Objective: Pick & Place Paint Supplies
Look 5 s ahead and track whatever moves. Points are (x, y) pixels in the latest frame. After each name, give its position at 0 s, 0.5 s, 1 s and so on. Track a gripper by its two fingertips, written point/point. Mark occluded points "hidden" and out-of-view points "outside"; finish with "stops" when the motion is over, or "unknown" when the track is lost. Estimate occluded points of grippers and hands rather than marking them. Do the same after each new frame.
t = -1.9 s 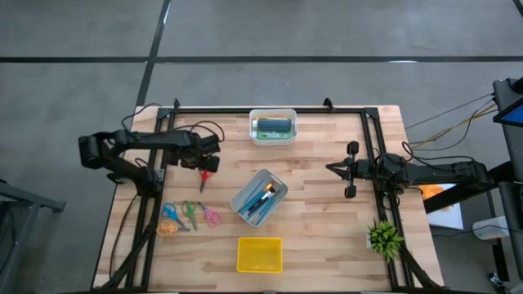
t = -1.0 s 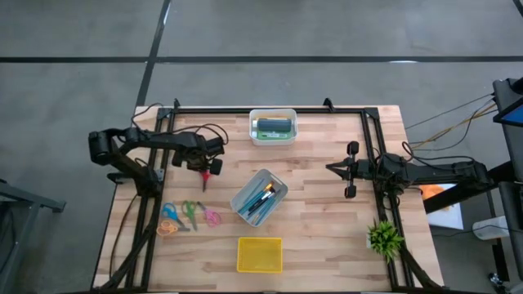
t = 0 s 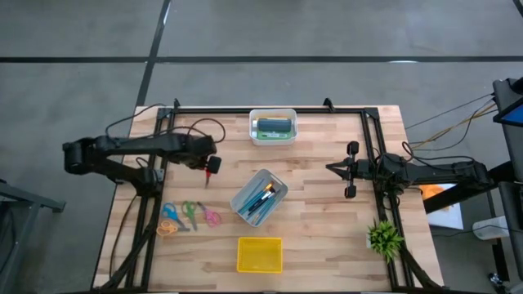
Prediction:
red scissors: (208, 172) (219, 187) (226, 207) (235, 233) (244, 247) (249, 255) (255, 259) (261, 258) stops
robot's left gripper: (204, 164)/(204, 164) (217, 177)/(217, 177) (228, 196)/(228, 197) (241, 223)/(241, 224) (253, 243)/(253, 243) (257, 248)/(257, 249) (262, 252)/(261, 253) (270, 252)/(270, 253) (271, 244)/(271, 244) stops

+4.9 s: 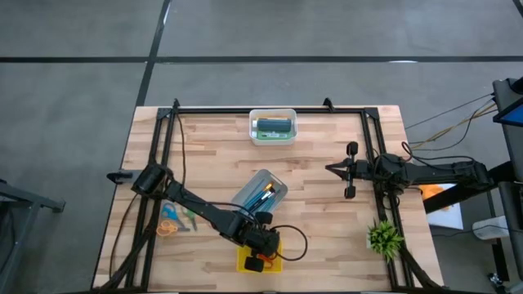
robot's left gripper: (271, 244)/(270, 247) (264, 236)/(264, 239) (243, 211)/(244, 214) (225, 204)/(227, 205) (222, 206)/(224, 209) (220, 213)/(222, 215) stops

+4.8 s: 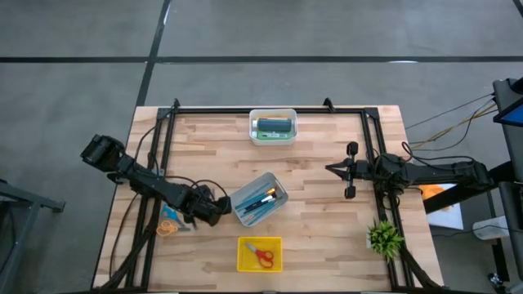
pink scissors: hidden hidden hidden hidden hidden (231, 205) (246, 223) (253, 237) (258, 246) stops
robot's left gripper: (217, 213)/(220, 212) (218, 212)/(219, 212) (219, 211)/(219, 211) (218, 209)/(218, 209) (222, 206)/(222, 206) (232, 213)/(232, 213) (238, 236)/(238, 236) (246, 255)/(246, 255) stops

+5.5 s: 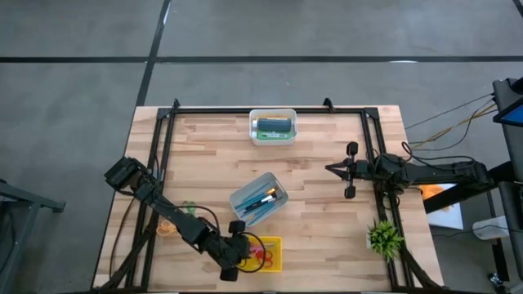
robot's left gripper: (251, 254)/(250, 258) (251, 253)/(250, 258) (235, 222)/(237, 226) (211, 198)/(214, 199) (196, 192)/(200, 192) (195, 200)/(199, 200) (194, 202)/(198, 203) (192, 206)/(196, 207) stops

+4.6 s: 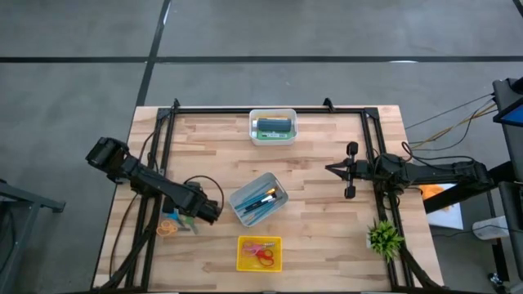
green scissors: (189, 219) (188, 219) (187, 218) (194, 214) (211, 227) (228, 240) (240, 254) (253, 256) (261, 246) (262, 242) (261, 240)
robot's left gripper: (191, 209)/(195, 209) (192, 209)/(196, 210) (194, 209)/(195, 209) (200, 208)/(200, 208) (217, 203)/(217, 204) (237, 237)/(238, 237) (235, 266)/(234, 267) (251, 263)/(250, 264) (265, 253)/(264, 254) (266, 245)/(266, 246) (265, 247)/(265, 247)

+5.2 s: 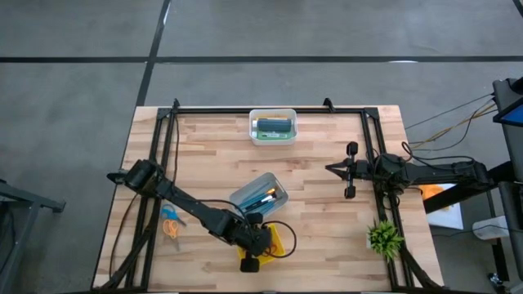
robot's left gripper: (265, 247)/(265, 248) (266, 245)/(265, 251) (260, 230)/(261, 237) (228, 205)/(232, 210) (199, 209)/(204, 211) (181, 217)/(187, 218) (173, 230)/(179, 232) (173, 229)/(179, 230) (176, 226)/(182, 228) stops

